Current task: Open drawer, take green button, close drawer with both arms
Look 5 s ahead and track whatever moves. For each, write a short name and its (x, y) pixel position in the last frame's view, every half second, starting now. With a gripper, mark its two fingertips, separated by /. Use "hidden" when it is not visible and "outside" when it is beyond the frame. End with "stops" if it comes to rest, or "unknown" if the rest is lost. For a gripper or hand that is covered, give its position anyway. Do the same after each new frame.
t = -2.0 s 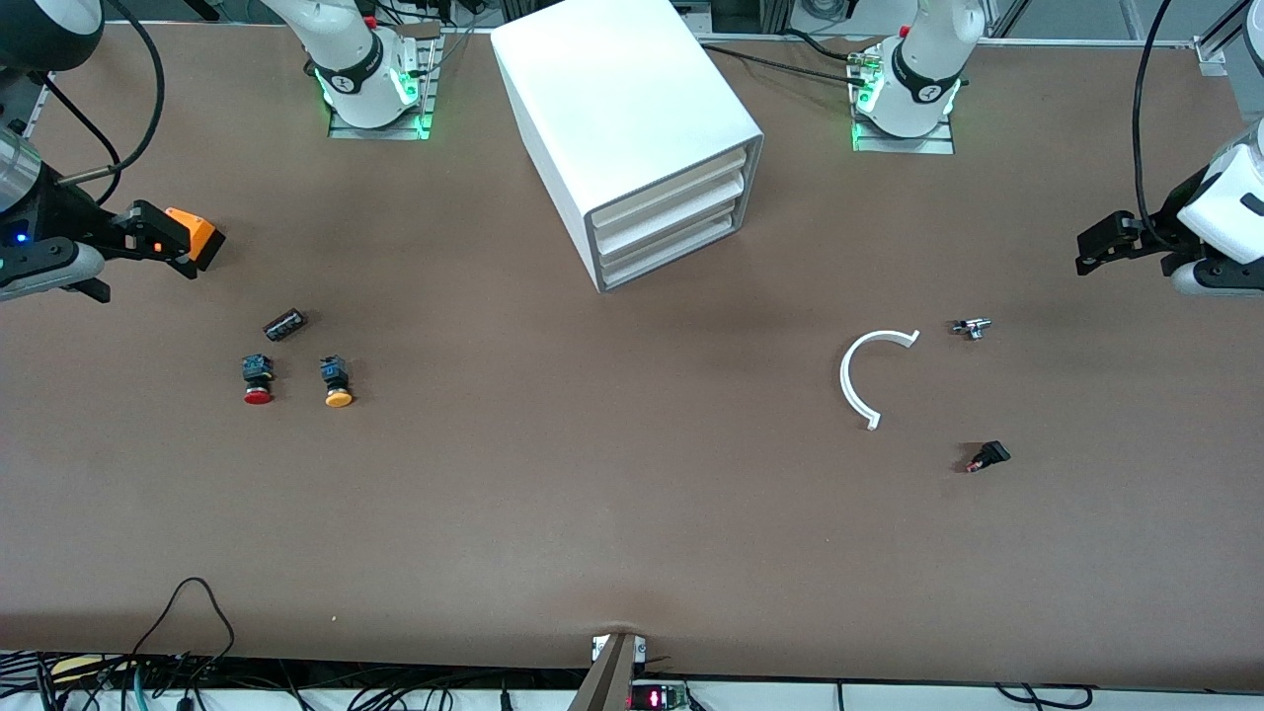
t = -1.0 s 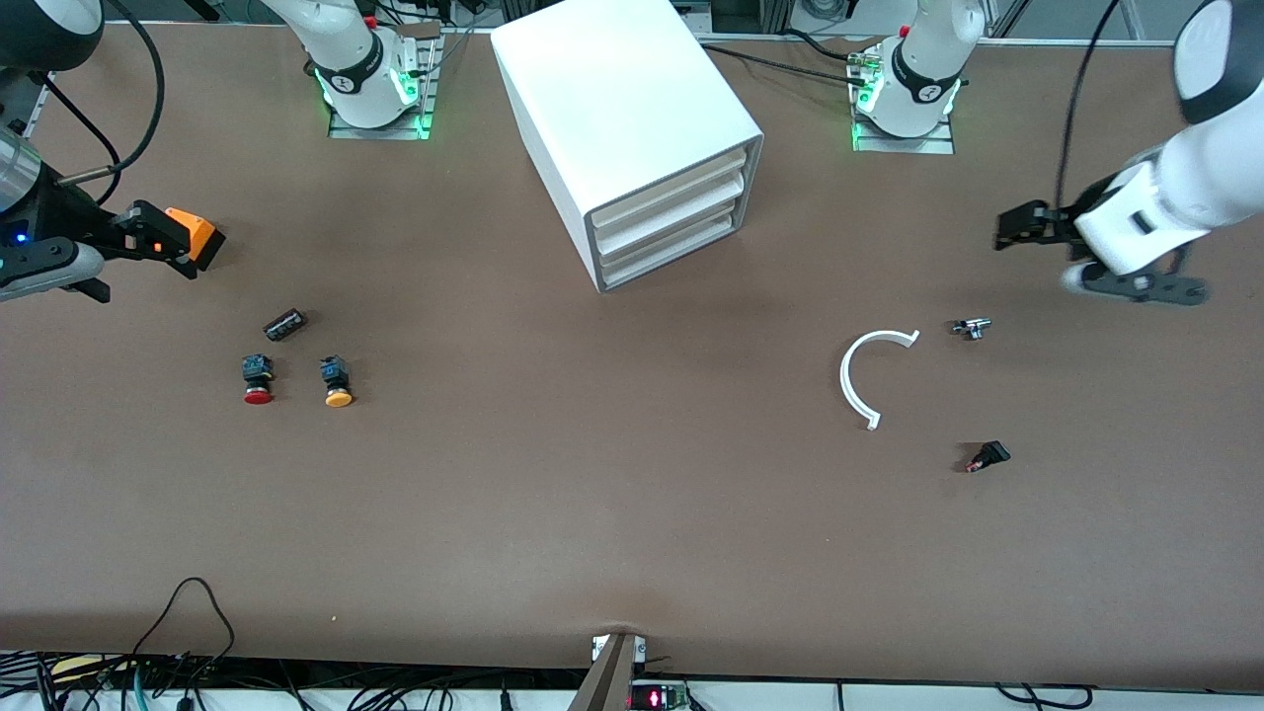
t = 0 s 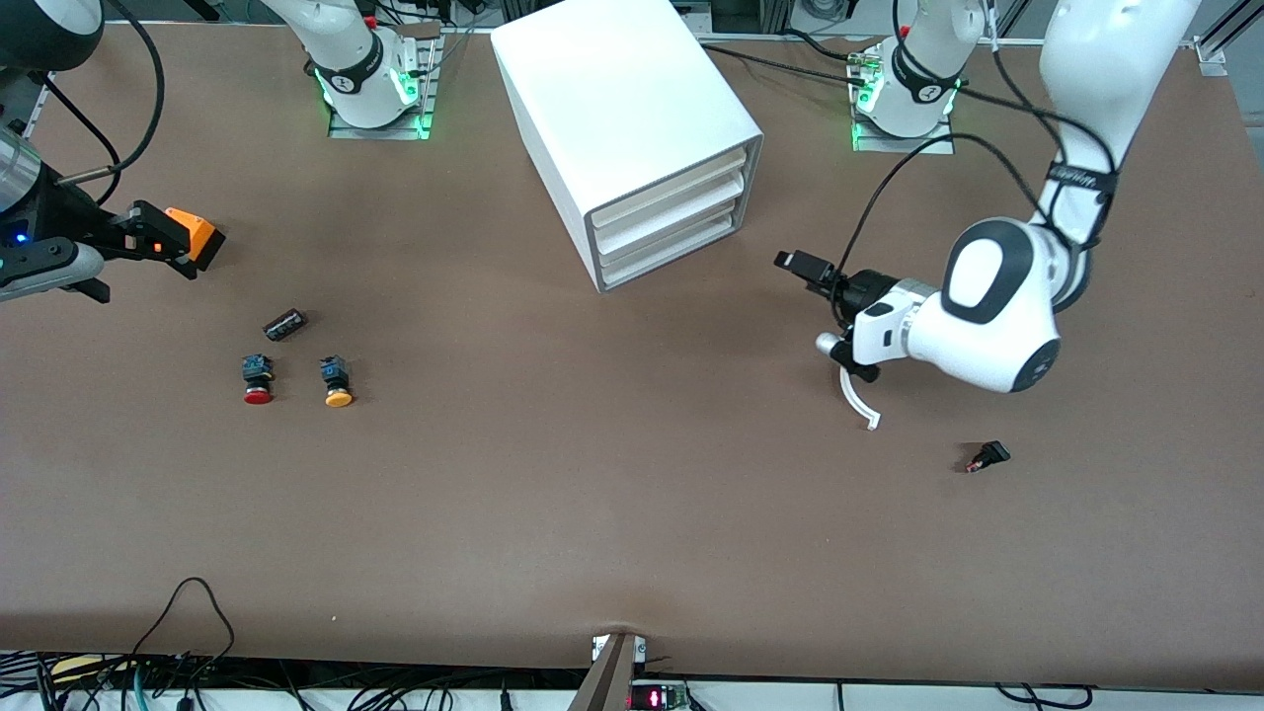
white bottom drawer: (646, 215) (646, 215) (646, 215) (646, 215) (646, 215) (646, 215) (652, 224) (672, 246) (682, 259) stops
green push button: hidden hidden hidden hidden hidden hidden (638, 241) (654, 259) (664, 271) stops
robot's left gripper: (777, 258)/(807, 282) (725, 260)/(736, 281) (674, 237)/(680, 256) (652, 226)/(655, 241) (649, 230)/(650, 233) (650, 231)/(650, 234) (659, 249)/(660, 252) (678, 278)/(678, 281) (694, 294)/(696, 299) (753, 311)/(764, 315) (829, 320)/(865, 329)
robot's right gripper: (111, 296)/(191, 274) (111, 296)/(191, 275) (111, 296)/(190, 275) (111, 296)/(190, 275) (111, 296)/(190, 275) (111, 296)/(190, 275) (111, 296)/(190, 275) (111, 296)/(190, 275) (120, 302)/(198, 281) (138, 320)/(212, 299) (241, 334)/(305, 307)

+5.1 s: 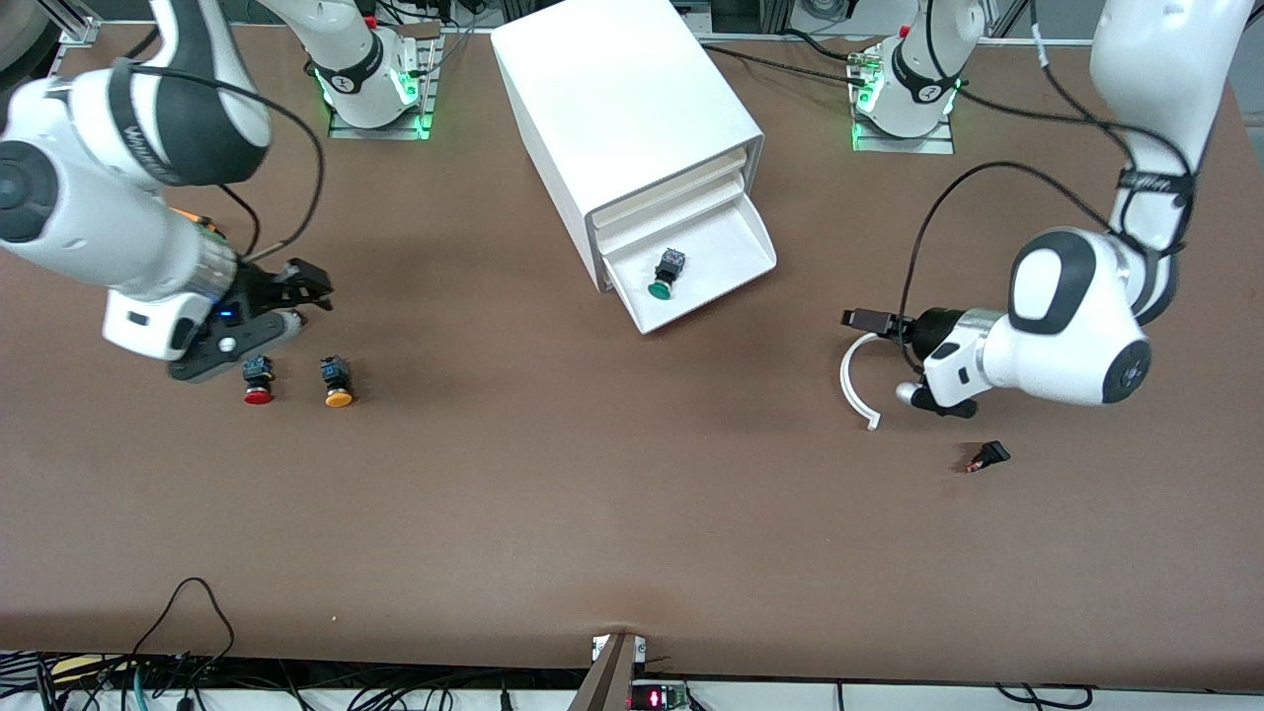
green push button: (666, 273) (666, 273) (666, 273) hidden (666, 273) (666, 273) (666, 274) (666, 276) (644, 286) (589, 311) (449, 353)
robot's left gripper: (844, 318)/(885, 329) (866, 333)/(928, 354) (922, 322)/(991, 346) (919, 320)/(988, 340) (917, 322)/(985, 339) (912, 327)/(978, 341) (906, 331)/(972, 335) (858, 335)/(922, 318) (775, 355)/(830, 333) (761, 365)/(811, 344) (711, 358)/(758, 338)
robot's right gripper: (262, 335)/(324, 306) (394, 335)/(457, 319) (564, 313)/(625, 318) (636, 276)/(689, 294) (652, 259)/(700, 280) (652, 260)/(696, 279) (660, 260)/(685, 271) (661, 262)/(682, 271) (650, 271)/(671, 280) (582, 293)/(608, 299) (438, 329)/(466, 329)

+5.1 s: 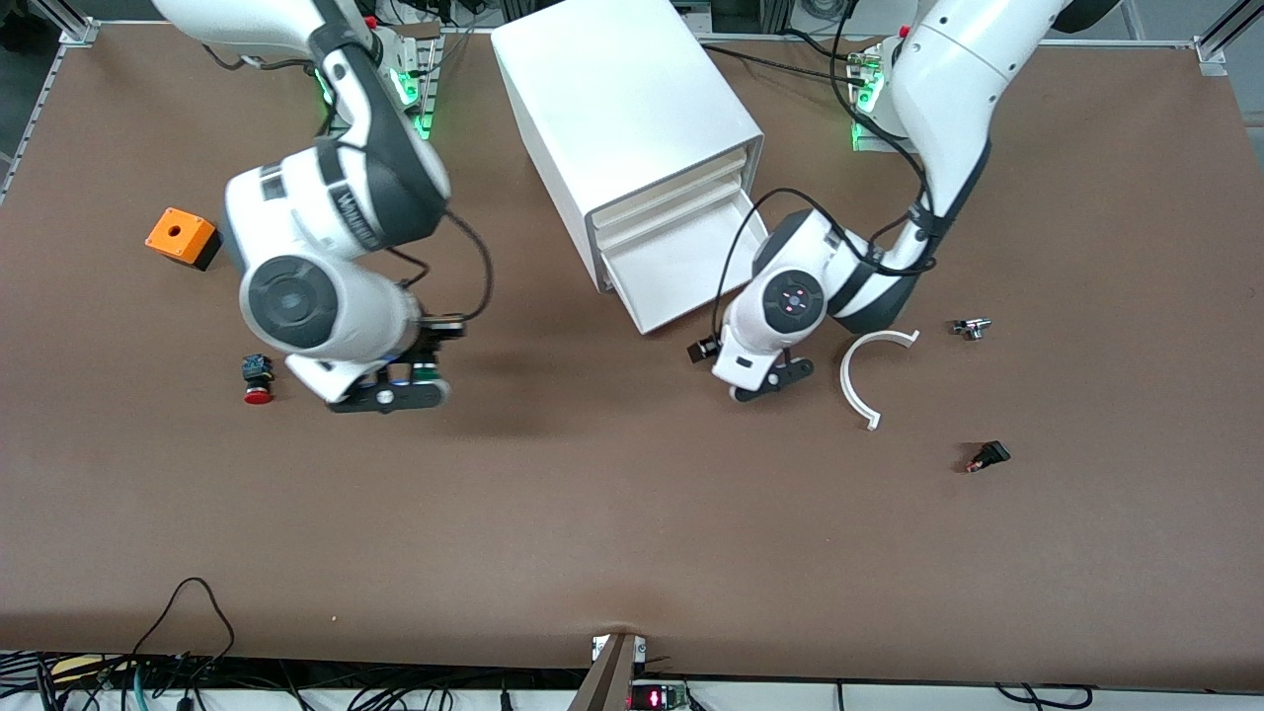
white bottom drawer: (683, 261) (669, 243) (654, 225) (646, 215) stops
green push button: (423, 361) (396, 330) (370, 298) (379, 298) (389, 300) stops
robot's left gripper: (702, 351)/(749, 332) (668, 312)/(715, 296) (652, 285)/(699, 272) (634, 263)/(682, 251) (634, 262)/(681, 249) (675, 312)/(727, 295) (778, 339)/(837, 331) (917, 320)/(984, 315) (1017, 287)/(1088, 286) (1056, 277)/(1130, 277) (1081, 262)/(1159, 260)
robot's right gripper: (413, 334)/(442, 332) (341, 310)/(367, 307) (360, 286)/(384, 284) (369, 286)/(391, 284) (366, 295)/(402, 292) (327, 313)/(387, 304) (256, 281)/(326, 262) (158, 248)/(233, 218) (141, 252)/(218, 221) (133, 262)/(211, 232) (115, 262)/(194, 234)

